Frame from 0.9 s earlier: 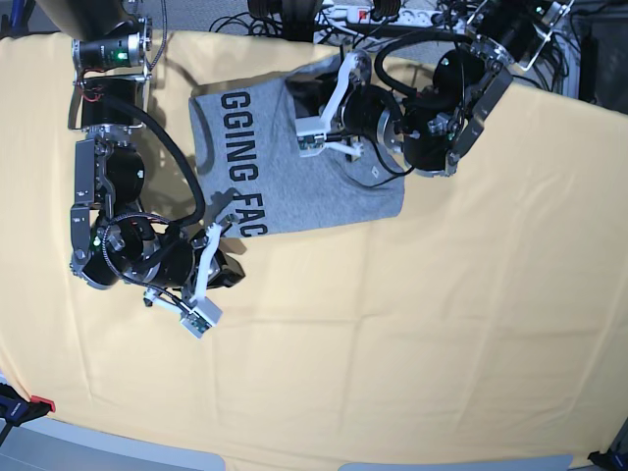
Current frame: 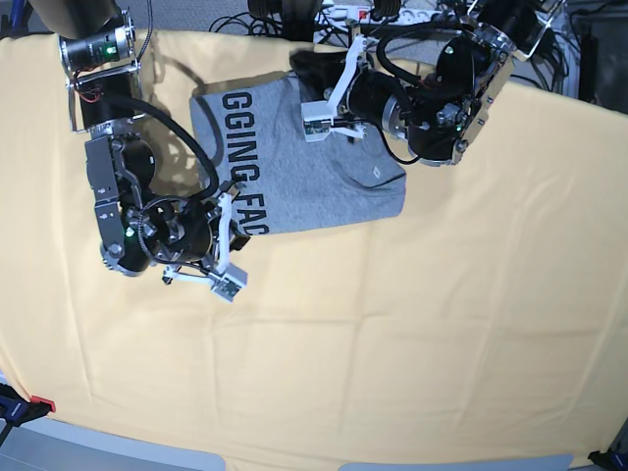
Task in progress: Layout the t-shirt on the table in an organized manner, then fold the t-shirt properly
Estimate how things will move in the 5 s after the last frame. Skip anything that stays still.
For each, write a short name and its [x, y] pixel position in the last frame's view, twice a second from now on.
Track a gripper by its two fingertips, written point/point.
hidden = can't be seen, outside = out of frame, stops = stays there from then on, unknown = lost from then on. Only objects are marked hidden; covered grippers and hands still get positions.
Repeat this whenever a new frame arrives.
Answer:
grey printed t-shirt: [293, 154] [289, 160] [291, 184] [292, 183] [294, 181] [293, 174] stops
robot's left gripper: [299, 63]/[299, 63] [325, 95]/[325, 94] [369, 212]/[369, 211] [410, 320]/[409, 319] [440, 283]/[439, 283] [433, 272]/[433, 272] [432, 273]/[432, 273] [412, 196]/[412, 196] [432, 55]/[432, 55] outside outside
robot's right gripper: [253, 238]/[253, 239] [229, 211]/[229, 212] [229, 150]/[228, 151] [177, 182]/[176, 183] [211, 152]/[210, 152] [236, 88]/[235, 89] [212, 141]/[211, 142] [135, 149]/[134, 150] [122, 45]/[121, 46] outside outside

